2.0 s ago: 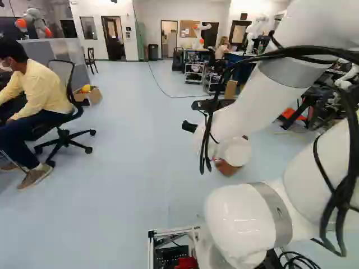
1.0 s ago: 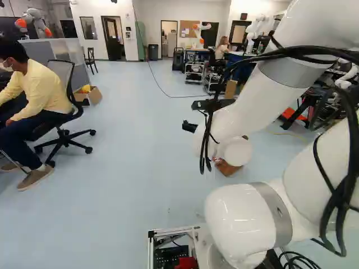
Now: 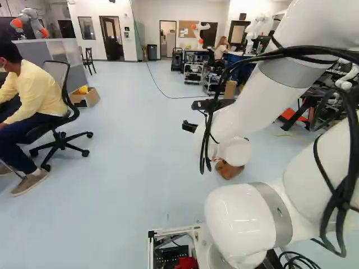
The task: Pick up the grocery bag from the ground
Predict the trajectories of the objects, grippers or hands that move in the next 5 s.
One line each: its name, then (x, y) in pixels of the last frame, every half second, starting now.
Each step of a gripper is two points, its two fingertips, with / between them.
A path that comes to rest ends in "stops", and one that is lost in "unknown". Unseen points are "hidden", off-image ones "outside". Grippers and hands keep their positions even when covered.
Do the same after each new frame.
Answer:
brown paper grocery bag: (232, 161) (227, 167) (222, 173) (219, 181) (215, 191) (215, 193) stops
robot's right gripper: (185, 123)/(209, 121) (185, 123)/(209, 121) (185, 123)/(209, 121) (185, 123)/(209, 121) (185, 123)/(209, 121) (185, 119)/(209, 118) (189, 119)/(211, 120) (196, 125)/(218, 130) (203, 134)/(223, 142) (209, 138)/(229, 147) (216, 142)/(235, 152)

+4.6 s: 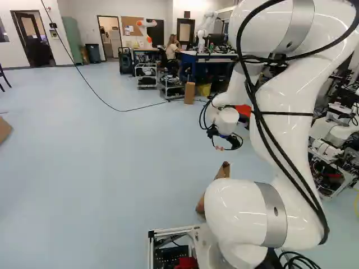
robot's right gripper: (211, 139)/(230, 148) (217, 143)/(236, 153) (215, 151)/(233, 161) (215, 156)/(233, 167) (217, 159)/(235, 170) (218, 163)/(235, 174) (217, 166)/(234, 177) (216, 169)/(233, 180) (216, 172)/(232, 183) (215, 176)/(231, 187) (217, 180)/(226, 187)

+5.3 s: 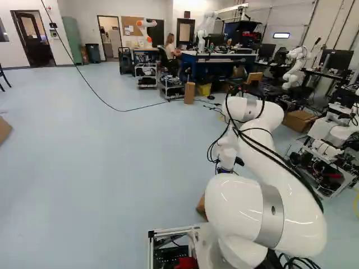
brown paper grocery bag: (216, 197) (217, 197) (218, 197) (218, 197) (217, 197) (216, 198) (216, 197) (216, 196) (214, 196) (212, 195) (211, 187)
robot's right gripper: (221, 183)/(222, 184) (223, 183)/(223, 184) (224, 183)/(225, 183) (224, 181)/(224, 182) (223, 180)/(224, 181) (222, 180)/(223, 181) (222, 178)/(223, 178) (222, 175)/(223, 176) (220, 174)/(221, 175) (216, 173)/(217, 173) (215, 167)/(216, 168)

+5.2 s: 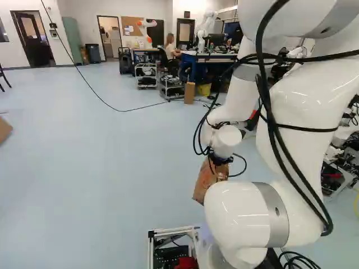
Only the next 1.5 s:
brown paper grocery bag: (211, 183) (208, 164) (201, 143) (196, 136)
robot's right gripper: (214, 163)/(215, 163) (210, 148)/(211, 148) (203, 133)/(204, 133) (197, 124)/(198, 124)

